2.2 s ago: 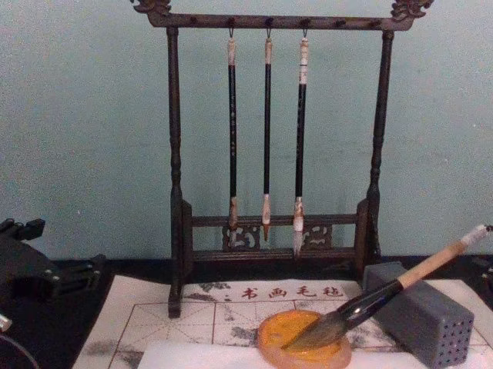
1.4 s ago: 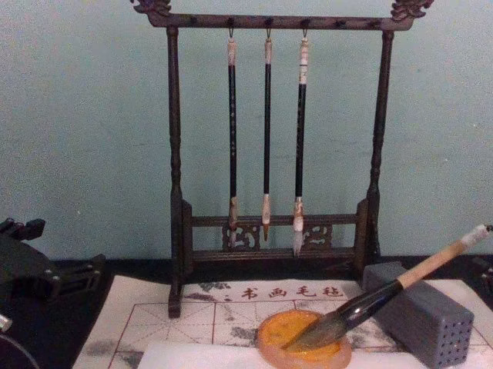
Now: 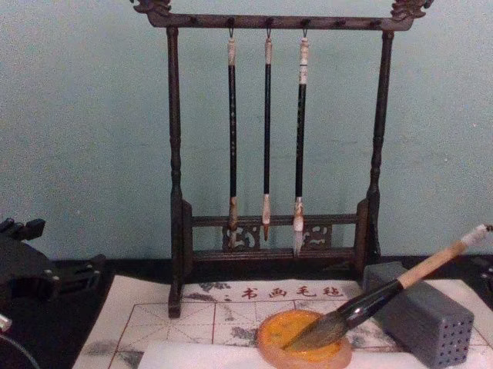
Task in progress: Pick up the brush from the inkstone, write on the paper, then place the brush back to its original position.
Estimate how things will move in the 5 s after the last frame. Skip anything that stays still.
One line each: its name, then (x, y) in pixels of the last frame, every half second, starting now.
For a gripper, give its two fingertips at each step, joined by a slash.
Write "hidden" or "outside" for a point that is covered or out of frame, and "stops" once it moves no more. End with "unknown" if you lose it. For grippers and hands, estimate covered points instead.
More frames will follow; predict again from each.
robot's right gripper: (479, 262)/outside (478, 262)/outside (465, 261)/outside (455, 249)/outside (452, 235)/outside (438, 221)/(473, 267) (431, 220)/(464, 269) (432, 222)/(465, 272) (429, 222)/(460, 271) (423, 218)/(454, 266) (424, 219)/(454, 266)

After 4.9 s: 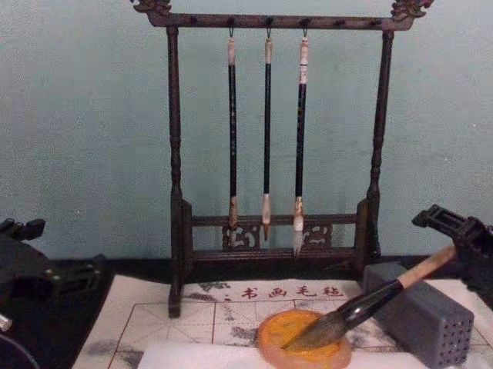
large calligraphy brush with wooden and black handle: (383, 293) (383, 293) (384, 291) (384, 291) (389, 272) (387, 253) (386, 248) (388, 243) (397, 252) (407, 250) (419, 245)
robot's right gripper: (423, 218)/(454, 266) (427, 226)/(449, 259) (436, 237)/(444, 249) (437, 239)/(443, 248) (440, 216)/(446, 226) (434, 186)/(441, 195) (422, 174)/(430, 181) (422, 169)/(430, 174) (428, 179)/(436, 184) (443, 182)/(452, 187) (452, 171)/(461, 177)

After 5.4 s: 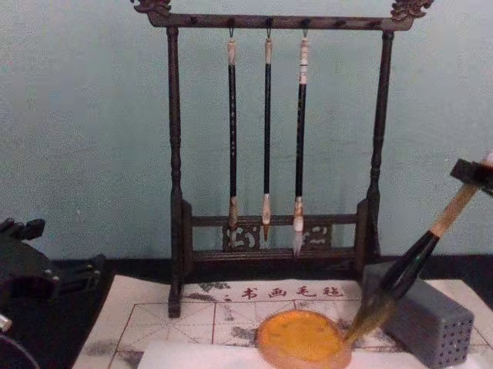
large calligraphy brush with wooden and black handle: (428, 241) (423, 216) (411, 228) (414, 264) (393, 284) (384, 292) (393, 298) (418, 301) (438, 298) (450, 291) (449, 264)
robot's right gripper: (463, 166)/(472, 171) (462, 136)/(471, 141) (440, 139)/(448, 142) (437, 164)/(444, 166) (415, 183)/(422, 184) (406, 194)/(414, 195) (412, 200)/(420, 200) (439, 202)/(447, 203) (461, 201)/(469, 201) (473, 196)/(481, 196) (475, 164)/(483, 165)

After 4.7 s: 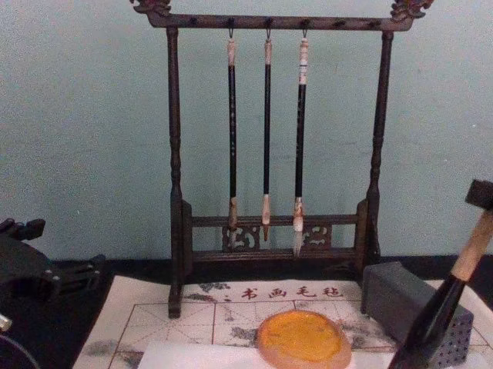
large calligraphy brush with wooden and black handle: (453, 286) (443, 248) (426, 204) (404, 212) (390, 236) (384, 254) (382, 262) (379, 270) (375, 269) (372, 268) (369, 272)
robot's right gripper: (476, 186)/(485, 187) (473, 148)/(481, 151) (466, 122)/(473, 129) (449, 140)/(455, 148) (438, 179)/(443, 188) (436, 206)/(441, 216) (434, 213)/(439, 222) (431, 215)/(436, 225) (426, 214)/(432, 223) (423, 213)/(428, 222) (420, 217)/(425, 227)

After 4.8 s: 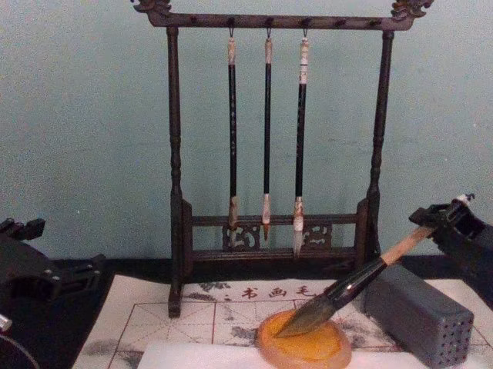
large calligraphy brush with wooden and black handle: (370, 271) (368, 274) (369, 280) (369, 283) stops
robot's right gripper: (421, 215)/(426, 225) (420, 220)/(426, 230) (421, 230)/(427, 239) (421, 230)/(427, 240) (413, 218)/(431, 249) (409, 210)/(437, 257) (424, 220)/(451, 268) (443, 227)/(480, 270) (415, 268)/(474, 267) (414, 282)/(476, 265) (414, 282)/(476, 264)

